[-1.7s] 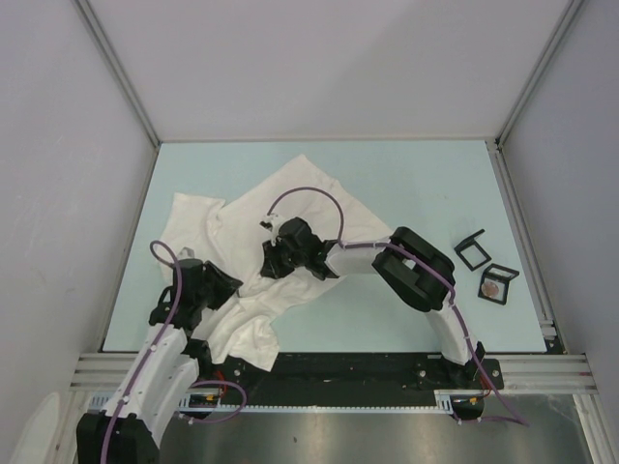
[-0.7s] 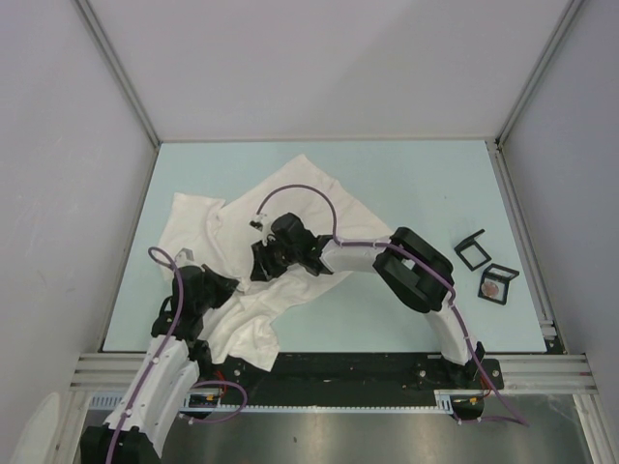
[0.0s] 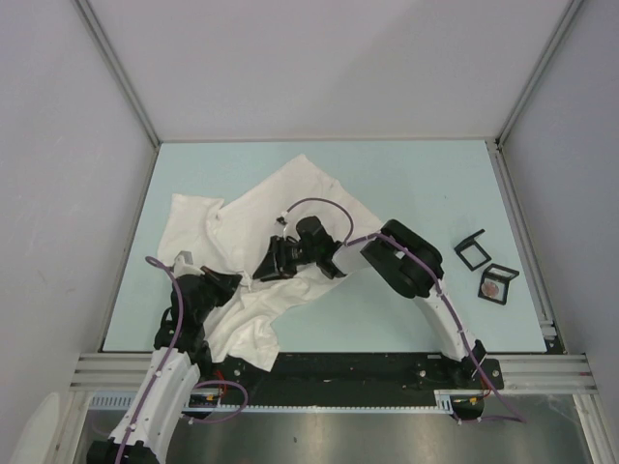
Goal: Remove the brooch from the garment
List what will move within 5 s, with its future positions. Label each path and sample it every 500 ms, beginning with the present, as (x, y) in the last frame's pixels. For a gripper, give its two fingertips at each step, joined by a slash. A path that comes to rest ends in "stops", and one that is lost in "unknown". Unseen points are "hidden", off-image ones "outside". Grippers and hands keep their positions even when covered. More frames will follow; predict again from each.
robot's left gripper: (238, 276)/(238, 276) (238, 272)/(238, 272) (238, 272)/(238, 272) (238, 271)/(238, 271) (236, 272)/(236, 272) (235, 273)/(235, 272) (229, 286)/(238, 273) (228, 284)/(236, 271) (228, 277)/(234, 268) stops
robot's right gripper: (254, 277)/(260, 279) (246, 285)/(250, 287) (249, 281)/(252, 284) (246, 277)/(248, 280) (245, 277)/(245, 278) stops

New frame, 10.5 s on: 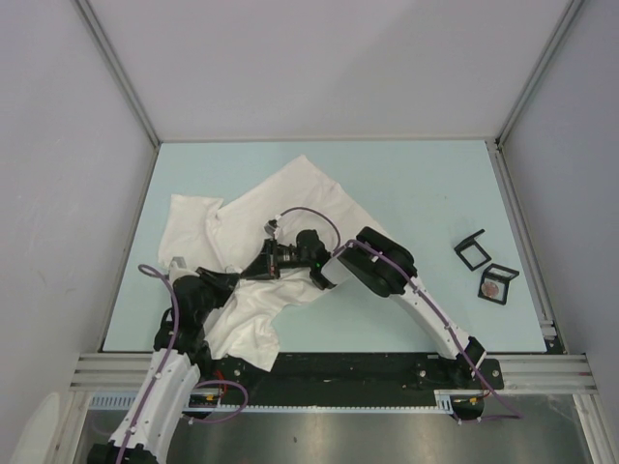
robot's left gripper: (234, 279)/(236, 275) (220, 284)/(233, 262) (219, 270)/(230, 256) (225, 265)/(230, 261) (228, 268)/(235, 263) (233, 270)/(237, 267) (232, 271)/(236, 269) (236, 271)/(236, 271) (241, 270)/(241, 270) (236, 271)/(236, 271) (235, 269)/(235, 269)
robot's right gripper: (241, 276)/(241, 276) (240, 276)/(240, 276) (240, 278)/(240, 278) (241, 280)/(241, 280) (241, 280)/(241, 280) (241, 280)/(241, 280) (242, 280)/(242, 280) (243, 280)/(243, 280) (254, 260)/(260, 259) (240, 273)/(245, 273) (238, 273)/(243, 275)

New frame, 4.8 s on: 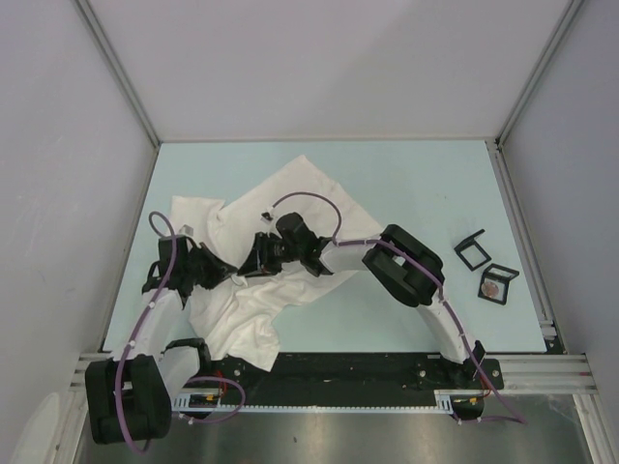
robot's right gripper: (239, 273)/(244, 274) (239, 273)/(243, 275) (238, 273)/(242, 275) (239, 276)/(242, 277) (244, 282)/(249, 279) (245, 262)/(245, 261) (239, 274)/(239, 273) (241, 277)/(241, 275) (238, 277)/(238, 277) (236, 282)/(236, 282) (231, 286)/(231, 286)

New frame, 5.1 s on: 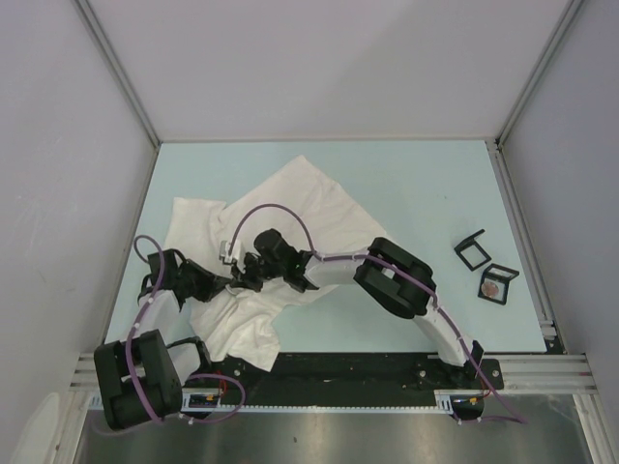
robot's left gripper: (230, 280)/(230, 280) (233, 281)/(233, 281) (234, 275)/(234, 275) (233, 275)/(233, 275) (234, 276)/(234, 276) (235, 277)/(235, 277) (234, 279)/(234, 279) (234, 280)/(234, 280) (235, 281)/(235, 281) (232, 284)/(232, 284) (225, 269)/(225, 269)
robot's right gripper: (231, 286)/(231, 286) (236, 292)/(236, 292) (245, 278)/(247, 273) (239, 279)/(242, 274) (238, 276)/(240, 273) (236, 280)/(237, 278) (234, 283)/(235, 282) (235, 285)/(235, 284) (234, 288)/(234, 287) (232, 293)/(232, 292) (233, 306)/(233, 300)

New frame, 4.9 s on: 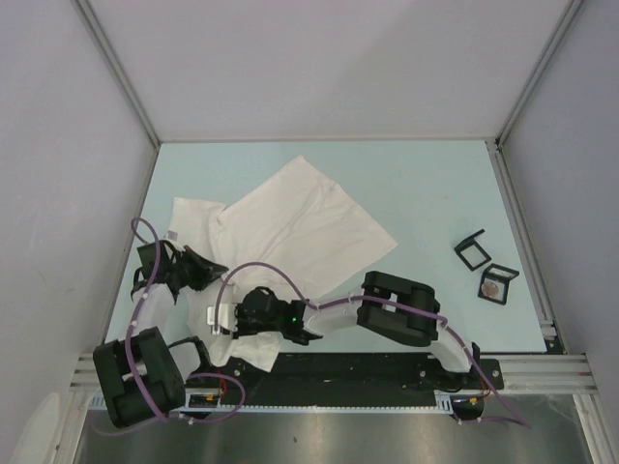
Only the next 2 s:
robot's right gripper: (228, 319)/(228, 315) (247, 262)/(254, 253) (230, 281)/(232, 278) (227, 278)/(227, 278) (224, 281)/(224, 281)

